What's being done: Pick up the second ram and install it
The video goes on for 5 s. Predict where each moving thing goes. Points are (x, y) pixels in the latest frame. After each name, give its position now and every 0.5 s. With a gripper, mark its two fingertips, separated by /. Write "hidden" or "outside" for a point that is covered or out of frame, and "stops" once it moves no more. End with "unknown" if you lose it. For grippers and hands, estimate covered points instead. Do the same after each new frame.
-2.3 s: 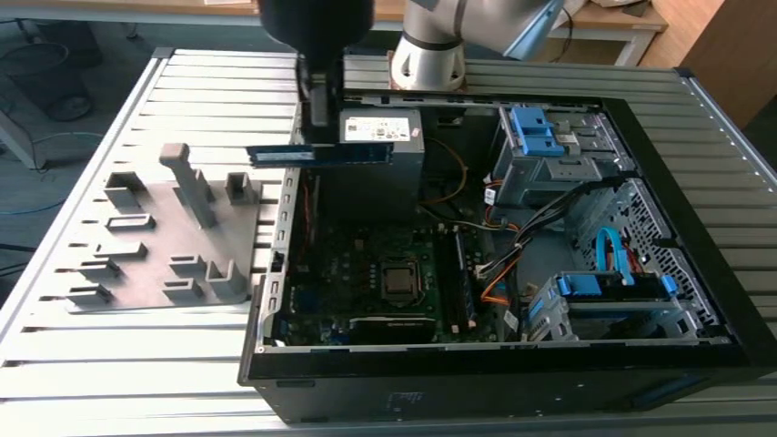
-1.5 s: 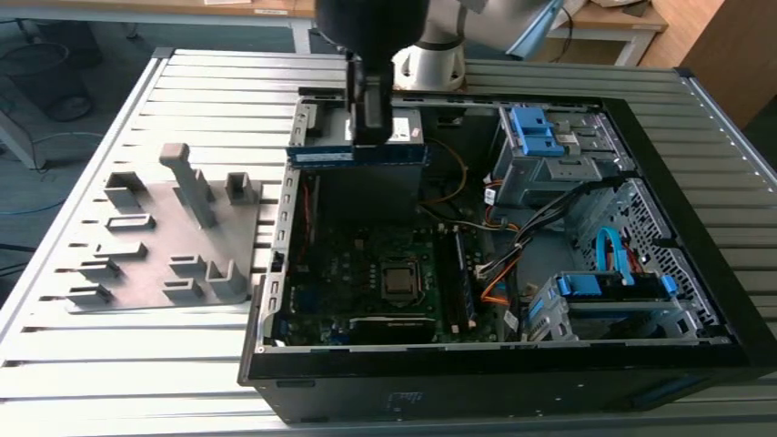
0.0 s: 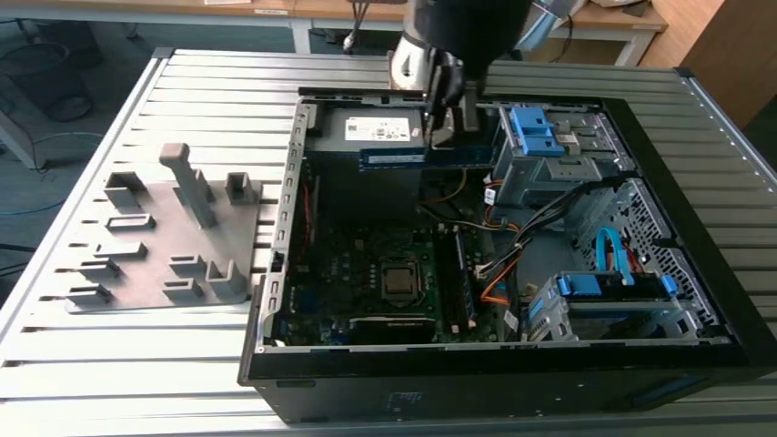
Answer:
blue RAM stick: (427, 158) (449, 158) (470, 159) (492, 159) (495, 160) (498, 161) (499, 161) (495, 160) (490, 160) stops
gripper: (433, 155)/(433, 158) (453, 156)/(453, 159) (474, 157)/(474, 160) (497, 158)/(497, 160) (514, 159)/(515, 162) (514, 159)/(515, 162) (501, 160)/(502, 163) (491, 161)/(492, 164) stops

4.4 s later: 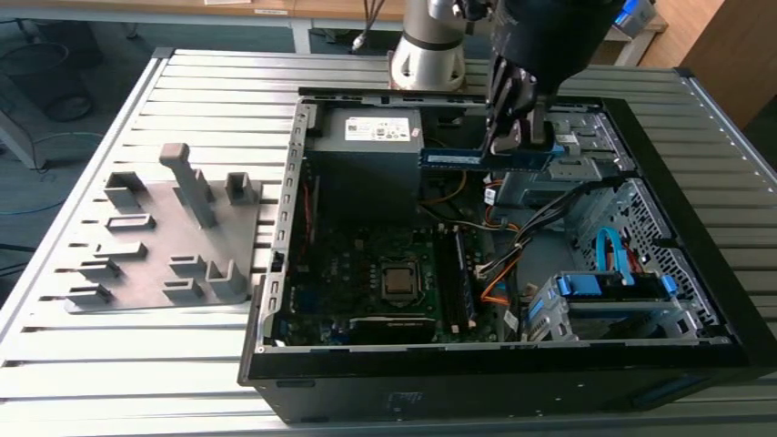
blue RAM stick: (487, 159) (486, 159) (484, 160) (483, 160) (478, 169) (474, 178) (469, 188) (466, 195) (463, 202) (461, 206) (460, 210)
gripper: (489, 158)/(489, 161) (490, 158)/(490, 161) (490, 158)/(490, 161) (488, 159)/(488, 162) (484, 167)/(484, 170) (480, 178)/(480, 181) (476, 187)/(476, 190) (472, 194)/(472, 197) (470, 200)/(470, 203) (468, 204)/(468, 207) (467, 208)/(467, 211)

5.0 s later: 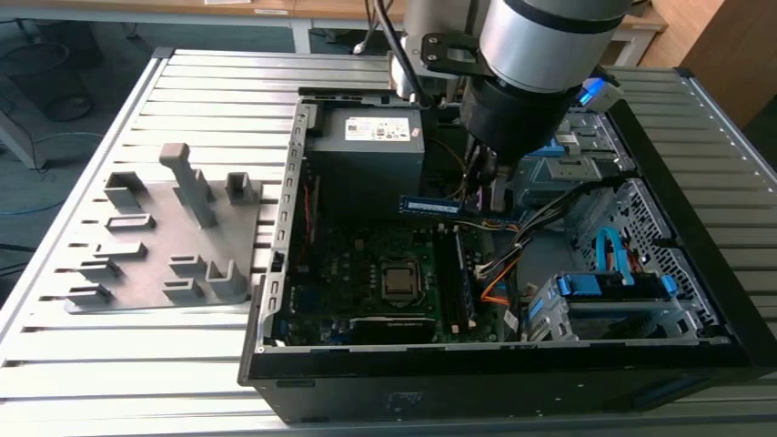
blue RAM stick: (460, 210) (458, 214) (457, 218) (455, 222) (454, 226) (452, 230) (450, 234) (444, 240) (441, 243) stops
gripper: (467, 208)/(467, 211) (466, 212)/(466, 215) (465, 216)/(465, 219) (464, 220)/(464, 223) (463, 224)/(463, 227) (462, 228)/(462, 231) (458, 232)/(458, 235) (453, 240)/(453, 243) (450, 243)/(450, 246) stops

